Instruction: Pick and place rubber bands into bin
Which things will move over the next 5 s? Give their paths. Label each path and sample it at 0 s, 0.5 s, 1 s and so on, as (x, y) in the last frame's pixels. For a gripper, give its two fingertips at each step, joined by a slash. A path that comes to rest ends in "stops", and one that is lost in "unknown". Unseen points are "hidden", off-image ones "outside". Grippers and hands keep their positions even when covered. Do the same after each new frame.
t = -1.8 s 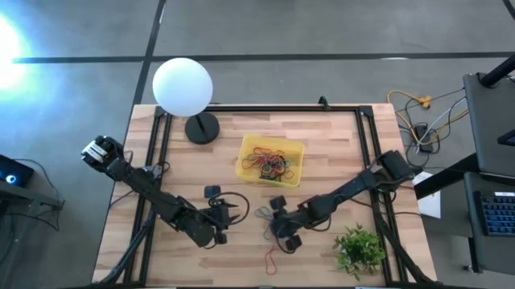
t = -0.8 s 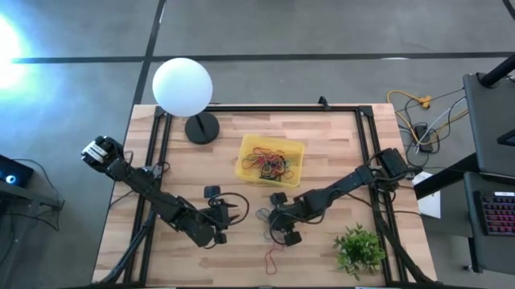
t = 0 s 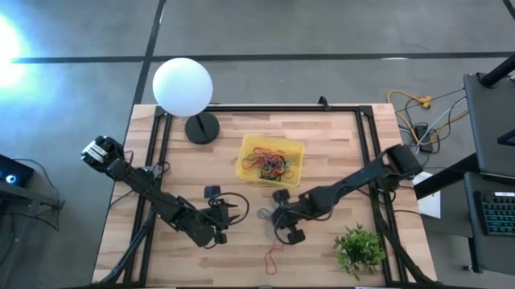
gray rubber band: (270, 226) (274, 212) (274, 179) (272, 165) stops
robot's right gripper: (276, 222)/(276, 222) (273, 206)/(273, 206) (272, 167)/(272, 167) (275, 157)/(275, 157) (275, 163)/(276, 158) (276, 202)/(274, 195) (273, 214)/(272, 209) (272, 219)/(271, 215) stops

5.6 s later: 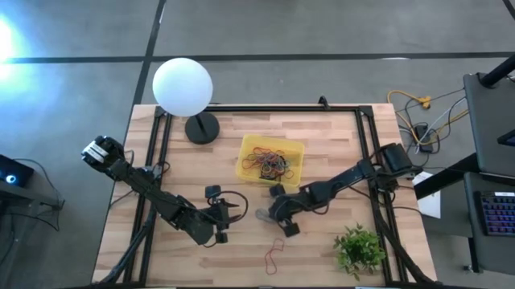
robot's left gripper: (239, 206)/(240, 213) (239, 206)/(240, 213) (239, 206)/(240, 213) (249, 212)/(250, 219) stops

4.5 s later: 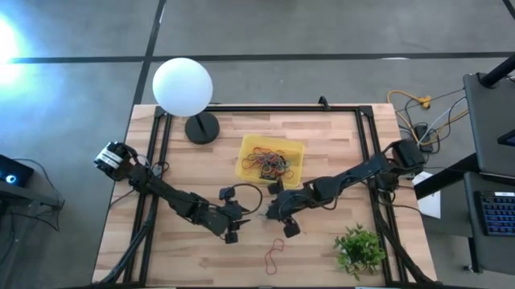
gray rubber band: (270, 219) (272, 224) (272, 224) (273, 224) (273, 224) (273, 224) (273, 224) (273, 223) (275, 218) (281, 185) (277, 165)
robot's right gripper: (267, 217)/(266, 216) (268, 220)/(266, 214) (272, 227)/(269, 221) (278, 228)/(275, 223) (277, 223)/(275, 218) (279, 220)/(277, 216) (279, 216)/(278, 214) (276, 214)/(276, 214) (273, 208)/(273, 208) (267, 178)/(267, 178) (269, 145)/(269, 145)

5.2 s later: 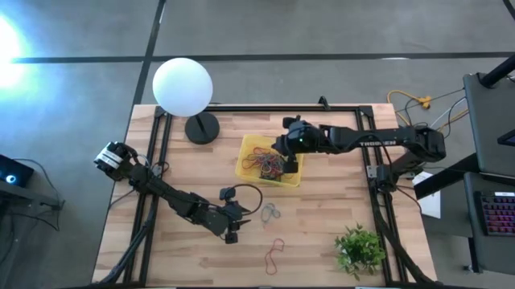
gray rubber band: (270, 213) (270, 213) (270, 213) (270, 213) (270, 213) (270, 213) (270, 212) (271, 206) (274, 181) (273, 168) (269, 162)
robot's left gripper: (250, 211)/(250, 218) (250, 211)/(251, 219) (259, 212)/(259, 219) (269, 205)/(267, 212) (269, 205)/(267, 211) (273, 205)/(272, 212) (271, 208)/(271, 210) (273, 205)/(273, 205) (278, 185)/(278, 185) (274, 157)/(274, 157) (269, 156)/(269, 164)
robot's right gripper: (272, 146)/(272, 146) (277, 155)/(277, 153) (278, 186)/(276, 179) (291, 223)/(288, 218) (295, 239)/(292, 235) (296, 243)/(295, 239) stops

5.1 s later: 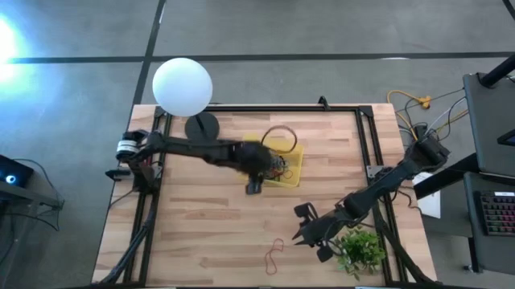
red rubber band: (274, 256) (274, 256) (274, 256) (274, 256) (274, 256) (275, 250) hidden hidden (267, 159) stops
robot's left gripper: (265, 166)/(266, 175) (248, 207)/(248, 217) (242, 219)/(243, 230) (240, 221)/(241, 231) (240, 219)/(241, 230) (238, 219)/(240, 229) (239, 219)/(240, 229) (239, 219)/(240, 229) (238, 218)/(239, 228) (239, 217)/(240, 228) (261, 188)/(264, 198)
robot's right gripper: (295, 243)/(293, 240) (280, 252)/(278, 249) (280, 244)/(275, 237) (279, 244)/(275, 238) (283, 240)/(283, 239) (286, 226)/(286, 226) (280, 199)/(280, 199) (280, 160)/(280, 160) (274, 154)/(274, 152) (272, 163)/(271, 155) (282, 168)/(280, 160)

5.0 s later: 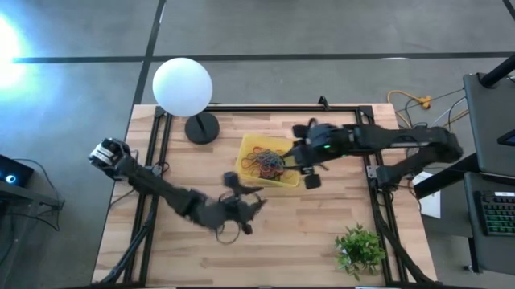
robot's left gripper: (261, 188)/(264, 198) (265, 149)/(268, 160) (228, 138)/(232, 149) (207, 142)/(211, 152) (197, 147)/(200, 157) (196, 152)/(198, 162) (198, 157)/(199, 167) (203, 163)/(204, 174) (207, 160)/(208, 171) (202, 160)/(203, 170) (202, 161)/(203, 171)
robot's right gripper: (282, 168)/(280, 160) (320, 163)/(318, 155) (346, 162)/(345, 154) (341, 172)/(340, 164) (346, 171)/(345, 164) (343, 172)/(341, 165) (341, 173)/(340, 166) (340, 173)/(339, 168) (338, 176)/(336, 171) (338, 179)/(336, 174) (332, 180)/(331, 175)

